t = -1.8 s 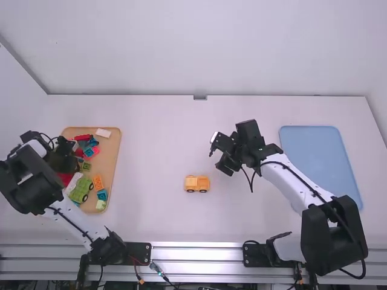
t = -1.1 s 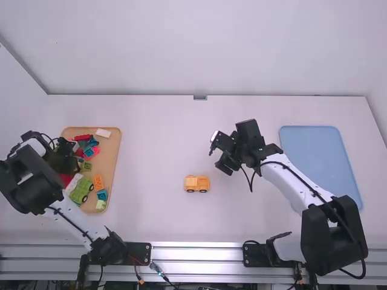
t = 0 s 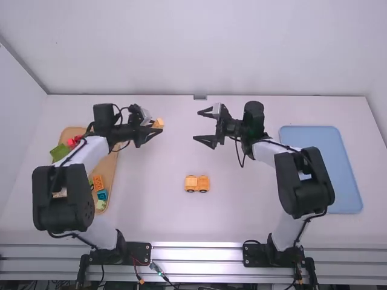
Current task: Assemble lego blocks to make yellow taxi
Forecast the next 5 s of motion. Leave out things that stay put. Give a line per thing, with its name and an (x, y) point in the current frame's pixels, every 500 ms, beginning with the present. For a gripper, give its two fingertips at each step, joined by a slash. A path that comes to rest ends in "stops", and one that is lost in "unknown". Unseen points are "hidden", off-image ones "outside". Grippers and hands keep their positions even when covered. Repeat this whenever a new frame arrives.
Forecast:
small yellow lego block: (158, 124) (184, 130) (184, 132) (192, 135) (198, 138) hidden hidden hidden hidden (224, 184) (224, 184)
robot's left gripper: (159, 123)/(162, 129) (186, 130)/(187, 137) (186, 132)/(187, 139) (186, 124)/(187, 148) (174, 125)/(184, 144) (166, 121)/(179, 139) (164, 120)/(178, 138) (164, 122)/(177, 139) (164, 122)/(177, 139) (176, 144)/(181, 166) (182, 158)/(181, 182)
robot's right gripper: (194, 137)/(198, 113) (185, 144)/(182, 123) (185, 138)/(183, 129) (184, 136)/(183, 129) (201, 142)/(204, 139) (222, 167)/(225, 161) (221, 183)/(222, 177) (220, 185)/(221, 178) (218, 191)/(223, 169) (218, 190)/(222, 169) (223, 196)/(226, 179)

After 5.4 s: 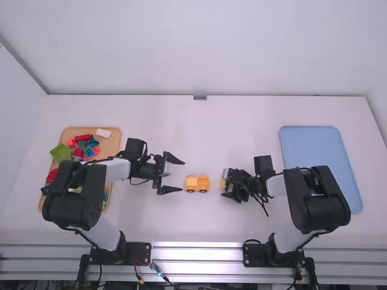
small yellow lego block: (224, 184) (224, 183) (221, 179) (207, 181) (203, 179) (201, 180) (200, 180) (199, 181) (198, 181) (197, 180) (198, 177)
robot's left gripper: (185, 164)/(182, 189) (188, 167)/(186, 191) (191, 171)/(191, 195) (194, 172)/(193, 192) (197, 176)/(196, 193) (197, 178)/(196, 192) stops
robot's right gripper: (222, 194)/(225, 178) (223, 187)/(224, 181) (221, 184)/(222, 178) (208, 184)/(208, 178) (206, 184)/(206, 178) (203, 185)/(203, 179) (202, 186)/(202, 177) (202, 182)/(201, 178) (201, 181)/(201, 181) (199, 181)/(199, 181) (202, 172)/(202, 166)

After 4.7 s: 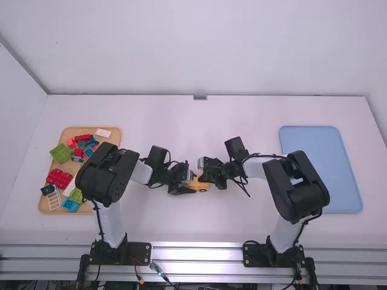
robot's left gripper: (196, 178)/(196, 191) (196, 173)/(196, 186) (195, 163)/(195, 184) (185, 156)/(187, 175) (131, 135)/(153, 144) (93, 171)/(117, 163) (92, 178)/(115, 169) (90, 180)/(108, 172) (90, 185)/(104, 177) (91, 184)/(104, 178) (94, 186)/(105, 181)
robot's right gripper: (199, 180)/(199, 180) (205, 173)/(210, 150) (209, 173)/(216, 151) (209, 172)/(216, 149) (208, 160)/(218, 138) (209, 156)/(220, 135) (208, 153)/(219, 131) stops

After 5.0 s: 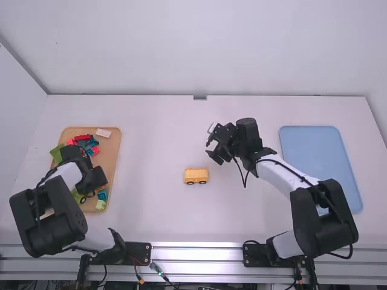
orange-yellow sloped lego block: (99, 182) hidden hidden hidden hidden hidden hidden (186, 134) (190, 134) (193, 134) hidden
robot's left gripper: (94, 186)/(105, 181) (95, 186)/(105, 181) (95, 186)/(105, 182) (97, 186)/(105, 182) (99, 185)/(105, 182) (111, 148)/(117, 148) (171, 132)/(174, 139) (193, 134)/(193, 141) (195, 134)/(195, 141) (196, 135)/(196, 142) (197, 129)/(196, 151)
robot's right gripper: (207, 150)/(219, 130) (207, 150)/(219, 130) (207, 151)/(219, 130) (207, 150)/(219, 130) (207, 151)/(219, 130) (201, 143)/(215, 124) (196, 140)/(203, 118) (190, 146)/(193, 125) (192, 139)/(194, 128) (191, 136)/(193, 130) (193, 135)/(196, 129)

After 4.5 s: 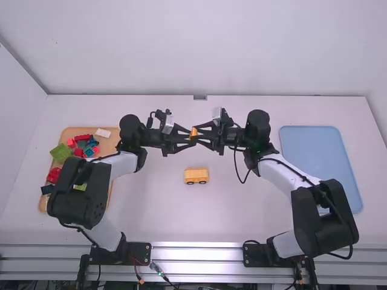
orange-yellow sloped lego block: (193, 134) hidden hidden (230, 175) (230, 175) (227, 174) (225, 173) stops
robot's left gripper: (196, 135)/(196, 142) (197, 129)/(196, 151) (183, 128)/(190, 145) (181, 127)/(190, 143) (180, 127)/(189, 143) (179, 126)/(189, 142) (183, 136)/(189, 155) (186, 145)/(188, 169) (189, 149)/(190, 172) stops
robot's right gripper: (191, 136)/(193, 130) (193, 135)/(196, 129) (219, 153)/(223, 148) (222, 176)/(223, 170) (221, 173)/(222, 167) (219, 179)/(221, 157) (224, 168)/(229, 144) (223, 178)/(228, 157) (224, 177)/(226, 167) (223, 177)/(225, 168) (225, 176)/(227, 170)

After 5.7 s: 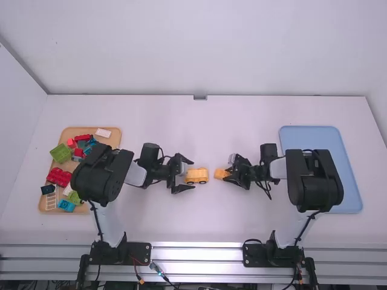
orange-yellow sloped lego block: (222, 175) (213, 172) (205, 170) (199, 168) stops
robot's left gripper: (194, 164)/(195, 187) (197, 166)/(198, 180) stops
robot's right gripper: (223, 178)/(224, 172) (215, 175)/(215, 169) (207, 173)/(206, 167) (199, 171)/(199, 165) (200, 174)/(200, 168) (198, 175)/(198, 169) stops

